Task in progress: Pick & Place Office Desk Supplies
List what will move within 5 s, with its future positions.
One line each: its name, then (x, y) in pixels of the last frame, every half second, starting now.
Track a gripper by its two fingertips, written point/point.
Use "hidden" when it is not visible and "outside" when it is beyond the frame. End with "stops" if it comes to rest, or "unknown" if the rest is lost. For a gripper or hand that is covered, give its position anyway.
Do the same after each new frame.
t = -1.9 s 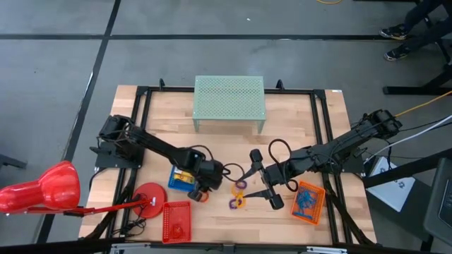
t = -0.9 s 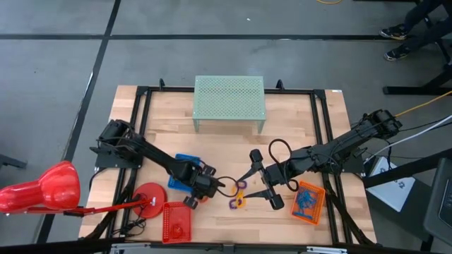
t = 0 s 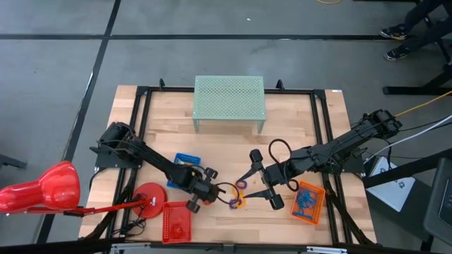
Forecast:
red hair tie: (206, 200) hidden hidden hidden hidden hidden (177, 215) stops
left gripper: (202, 198)/(205, 195) (196, 192)/(198, 189) (179, 208)/(181, 205) (174, 215)/(176, 212) (173, 218)/(178, 210) (190, 215)/(196, 206) (212, 211)/(219, 201) (223, 208)/(231, 198) (227, 205)/(233, 199) (219, 200)/(221, 198) (197, 200)/(199, 198)

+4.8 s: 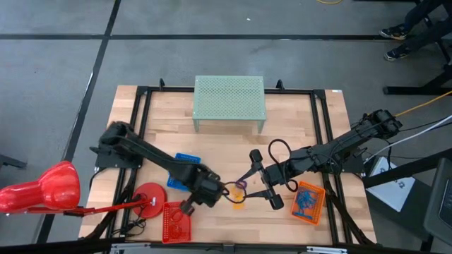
left gripper: (203, 196)/(206, 194) (187, 206)/(189, 203) (172, 215)/(175, 211) (176, 214)/(182, 204) (197, 195)/(203, 184) (216, 195)/(223, 185) (225, 194)/(234, 185) (228, 193)/(237, 184) (229, 192)/(235, 186) (225, 193)/(227, 191) (211, 198)/(213, 196)
right gripper: (237, 181)/(243, 197) (237, 182)/(243, 198) (237, 183)/(244, 199) (237, 183)/(244, 199) (237, 183)/(244, 199) (237, 183)/(244, 199) (239, 178)/(243, 195) (256, 168)/(259, 184) (282, 160)/(287, 175) (284, 162)/(290, 176) (281, 160)/(285, 174)

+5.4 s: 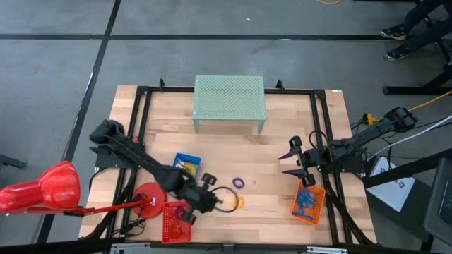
left gripper: (201, 202)/(203, 200) (180, 211)/(182, 209) (177, 217)/(180, 212) (183, 209)/(189, 200) (201, 189)/(207, 180) (221, 183)/(227, 175) (234, 183)/(239, 178) (219, 181)/(222, 177) (205, 185)/(207, 183) (193, 199)/(195, 196) (180, 212)/(182, 210)

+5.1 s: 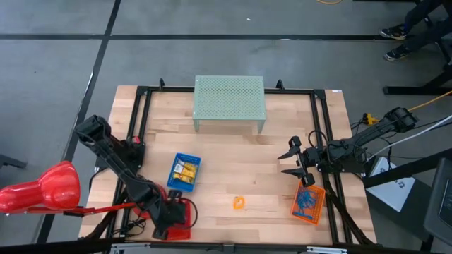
left gripper: (177, 215)/(179, 213) (177, 216)/(180, 211) (182, 215)/(186, 204) (209, 198)/(213, 187) (231, 195)/(233, 186) (239, 198)/(242, 190) (240, 198)/(242, 191) (240, 201)/(243, 193) (244, 205)/(247, 197) (244, 206)/(246, 200) (240, 200)/(242, 198)
right gripper: (277, 158)/(280, 171) (277, 158)/(280, 171) (277, 158)/(280, 171) (277, 158)/(280, 171) (277, 159)/(281, 172) (283, 169)/(290, 180) (288, 177)/(298, 188) (281, 172)/(289, 183) (282, 169)/(289, 180) (284, 168)/(291, 179) (286, 170)/(293, 181)

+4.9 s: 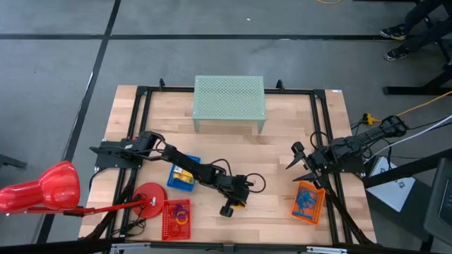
orange hair tie: (238, 202) (234, 193) hidden hidden hidden (174, 209) stops
left gripper: (242, 203)/(243, 201) (233, 193)/(235, 191) (215, 191)/(216, 189) (196, 197)/(198, 194) (190, 206)/(192, 198) (183, 215)/(187, 202) (177, 207)/(180, 195) (168, 197)/(174, 187) (160, 192)/(168, 184) (163, 189)/(169, 181) (172, 177)/(175, 167)
right gripper: (285, 169)/(292, 181) (285, 169)/(292, 181) (283, 167)/(289, 179) (283, 167)/(289, 179) (283, 167)/(289, 179) (283, 167)/(289, 179) (283, 167)/(289, 179) (285, 168)/(291, 179) (288, 169)/(295, 180) (293, 176)/(303, 186) (292, 176)/(301, 186)

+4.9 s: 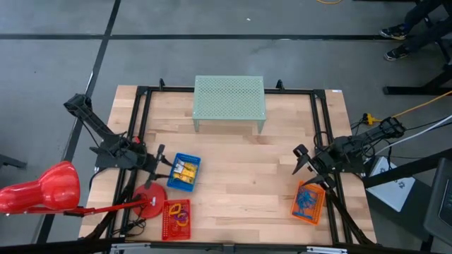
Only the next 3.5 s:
left gripper: (172, 176)/(174, 167) (172, 178)/(175, 169) (169, 170)/(173, 161) (167, 163)/(171, 154) stops

